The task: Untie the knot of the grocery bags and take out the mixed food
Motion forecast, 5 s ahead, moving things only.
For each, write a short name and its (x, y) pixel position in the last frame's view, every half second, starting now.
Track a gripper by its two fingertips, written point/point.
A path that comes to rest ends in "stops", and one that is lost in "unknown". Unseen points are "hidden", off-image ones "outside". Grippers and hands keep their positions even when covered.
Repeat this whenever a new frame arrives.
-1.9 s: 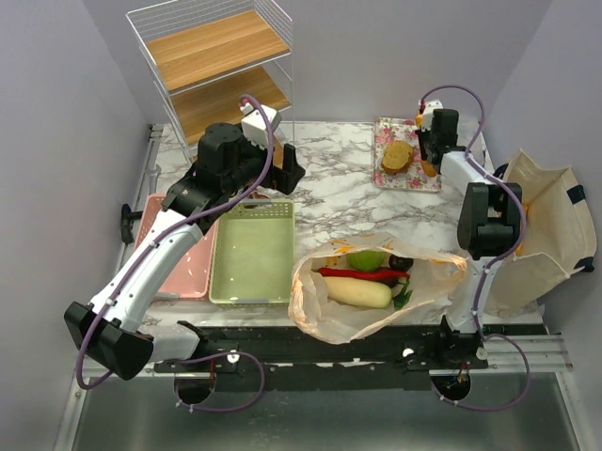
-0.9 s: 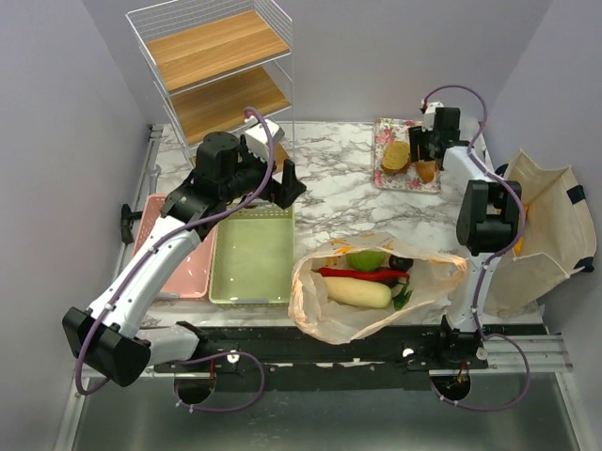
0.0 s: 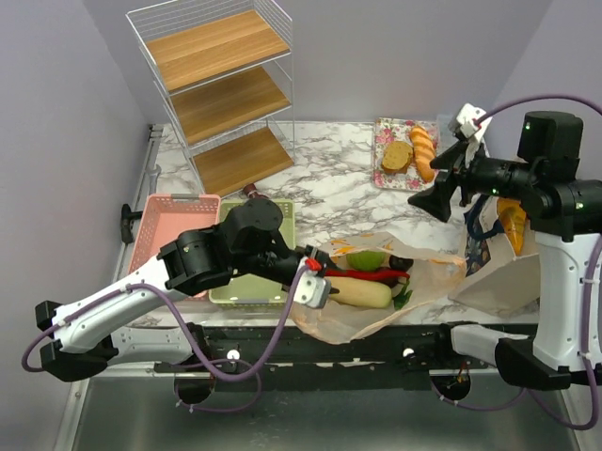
translucent plastic grocery bag: (372, 286) (362, 285) (367, 269) (360, 260) (356, 275) (353, 277) (353, 278) (352, 278) (353, 279) (354, 277) (357, 271)
white radish with green leaves: (365, 292) (365, 292) (362, 287) (357, 276) (359, 279) (358, 279) (358, 280) (358, 281) (358, 281) (358, 281) (359, 271)
long red chili pepper: (362, 273) (363, 273) (370, 272) (359, 263) (359, 261) (356, 263) (357, 264) (359, 265) (359, 266) (359, 266) hidden
robot's left gripper: (345, 274)/(340, 290) (334, 293)/(328, 305) (321, 250)/(315, 272) (321, 231)/(315, 260) (317, 310)/(300, 331) (375, 282)/(369, 296) (367, 265)/(363, 278) (368, 255)/(360, 279) (362, 268)/(354, 287) (357, 269)/(349, 293) (349, 261)/(347, 284)
robot's right gripper: (409, 196)/(429, 163) (392, 263)/(401, 230) (410, 234)/(411, 233) (397, 204)/(397, 203) (391, 258)/(391, 258) (384, 246)/(384, 245) (383, 236)/(383, 236) (383, 236)/(383, 236) (384, 238)/(385, 238) (385, 239)/(385, 239) (389, 247)/(389, 247)

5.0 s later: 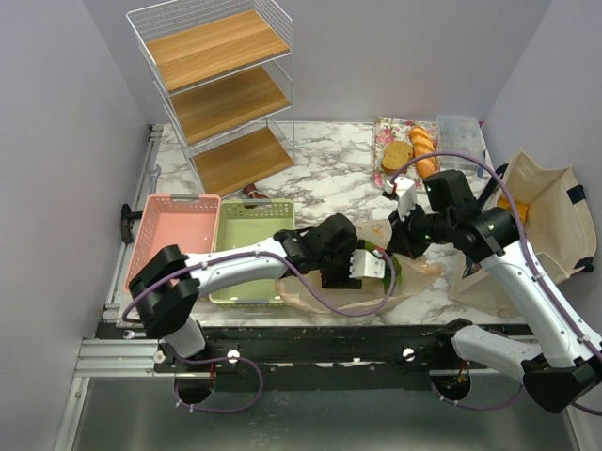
translucent plastic grocery bag: (357, 271) (357, 268) (352, 269) (340, 278) (340, 278) (340, 277) (340, 277) (340, 278) (341, 279) (342, 277) (341, 274)
white radish with green leaves: (359, 271) (372, 262) (364, 214) (263, 151) (228, 191) (193, 230) (175, 247) stops
robot's left gripper: (349, 260)/(347, 284) (361, 259)/(359, 287) (359, 197)/(366, 232) (220, 165)/(245, 182) (167, 242)/(190, 243) (149, 235)/(183, 239) (203, 202)/(232, 231) (324, 260)/(320, 279) (355, 255)/(349, 280) (366, 239)/(360, 268) (363, 244)/(359, 261)
robot's right gripper: (389, 247)/(389, 247) (389, 248)/(389, 247) (388, 247)/(388, 247) (387, 246)/(387, 245) (386, 238)/(386, 238) (385, 237)/(386, 237) (384, 239)/(384, 239) (383, 239)/(383, 238) (380, 236)/(380, 235) stops

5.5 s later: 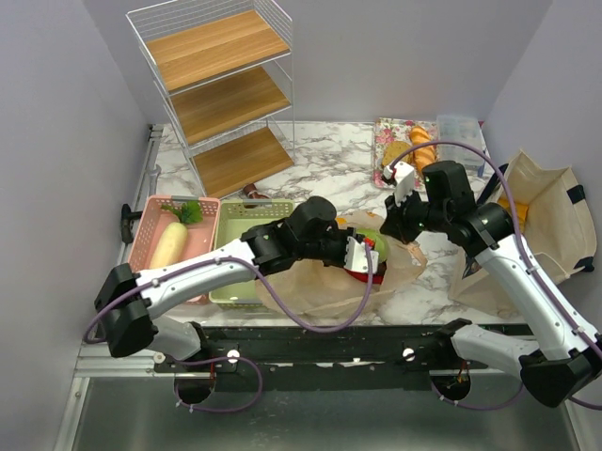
translucent plastic grocery bag: (341, 269) (340, 268) (340, 269) (340, 271) (340, 272) (342, 275) (346, 279) (348, 280) (349, 283) (351, 284) (354, 280)
white radish with green leaves: (172, 245) (172, 245) (168, 246) (168, 246) (162, 247) stops
round green cabbage: (370, 247) (334, 226) (207, 208) (179, 235) (186, 228) (192, 232) stops
robot's left gripper: (366, 249)/(365, 255) (335, 238)/(335, 247) (205, 205)/(211, 208) (176, 230)/(182, 231) (182, 222)/(193, 224) (171, 217)/(201, 225) (248, 219)/(260, 258) (342, 284)/(338, 293) (362, 281)/(353, 294) (360, 269)/(347, 286) (355, 273)/(347, 283)
robot's right gripper: (381, 229)/(382, 228) (384, 226)/(384, 226) (385, 230)/(385, 230) (383, 234)/(384, 234) (385, 237)/(385, 237) (388, 239)/(388, 239) (391, 262)/(391, 262) (393, 265)/(393, 265) (395, 271)/(396, 271) stops

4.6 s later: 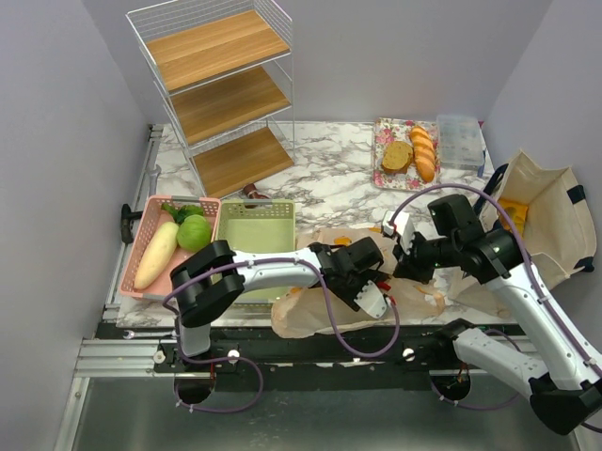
translucent plastic grocery bag: (352, 284) (355, 279) (360, 276) (361, 275) (362, 274) (362, 275) (352, 281) (350, 280) (350, 281) (351, 283) (361, 287)
long red chili pepper: (359, 275) (361, 276) (375, 272) (383, 277) (389, 273) (392, 256) (367, 220) (286, 130) (208, 196) (159, 242) (164, 243)
blackish round fruit: hidden hidden hidden hidden (373, 264) hidden (383, 261) (384, 259) (384, 259) (382, 260) (376, 260)
robot's left gripper: (361, 269)/(348, 287) (353, 276)/(348, 283) (362, 271)/(360, 274) (357, 276)/(356, 280) (392, 267)/(391, 272) (374, 279)/(373, 284) (398, 239)/(398, 246) (289, 144)/(292, 150) (186, 210)/(190, 212) (162, 231)/(167, 232) (154, 223)/(184, 235)
robot's right gripper: (394, 273)/(394, 272) (394, 269)/(394, 269) (396, 263)/(396, 262) (395, 259)/(396, 258) (393, 254)/(393, 254) (393, 237)/(393, 237) (395, 242)/(395, 242) (397, 244)/(397, 244) (398, 245)/(398, 245) (397, 244)/(398, 244) (396, 229)/(396, 229)

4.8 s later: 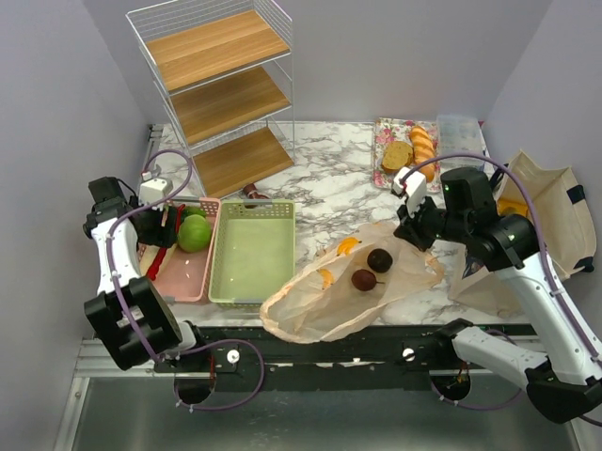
translucent plastic grocery bag: (352, 284) (374, 292) (374, 297) (375, 297) (358, 274) (357, 277) (360, 273) (357, 270) stops
dark red fruit with stem: (364, 280) (367, 280) (368, 280) hidden (373, 269) hidden hidden hidden hidden hidden hidden
robot's left gripper: (153, 231)/(176, 238) (244, 214)/(256, 250) (353, 274)/(348, 288) (383, 311)/(382, 314) (354, 274)/(352, 278) (385, 272)/(372, 289) (381, 265)/(364, 286) (385, 259)/(365, 280) (378, 253)/(361, 268) (360, 268)/(346, 280) (368, 258)/(358, 279)
robot's right gripper: (395, 231)/(395, 231) (396, 235)/(396, 234) (397, 253)/(397, 252) (396, 257)/(396, 257) (400, 263)/(400, 263) (398, 264)/(398, 264) (396, 261)/(396, 261) (391, 258)/(391, 258) (389, 260)/(389, 260) (391, 260)/(391, 260) (393, 265)/(393, 265)

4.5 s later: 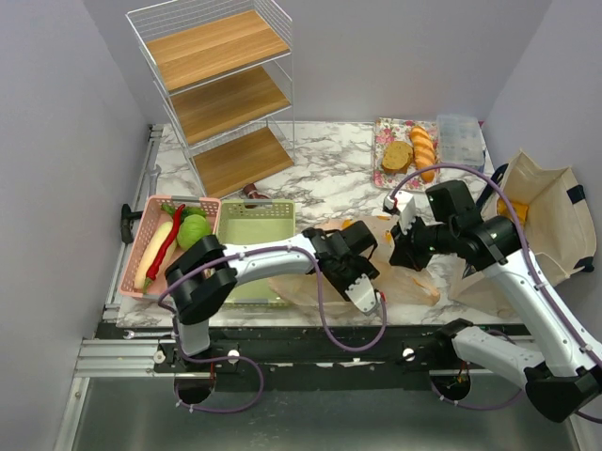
translucent plastic grocery bag: (357, 267) (355, 268) (353, 269) (351, 270) (352, 269) (353, 269) (348, 275) stops
blackish round fruit: hidden hidden hidden hidden hidden hidden (383, 264) hidden hidden hidden (386, 281)
robot's left gripper: (360, 268)/(346, 280) (368, 257)/(358, 279) (266, 203)/(276, 219) (245, 240)/(256, 250) (246, 216)/(266, 237) (332, 259)/(329, 278) (371, 257)/(364, 282) (390, 261)/(377, 288) (392, 269)/(379, 293) (379, 277)/(370, 295) (390, 275)/(381, 299)

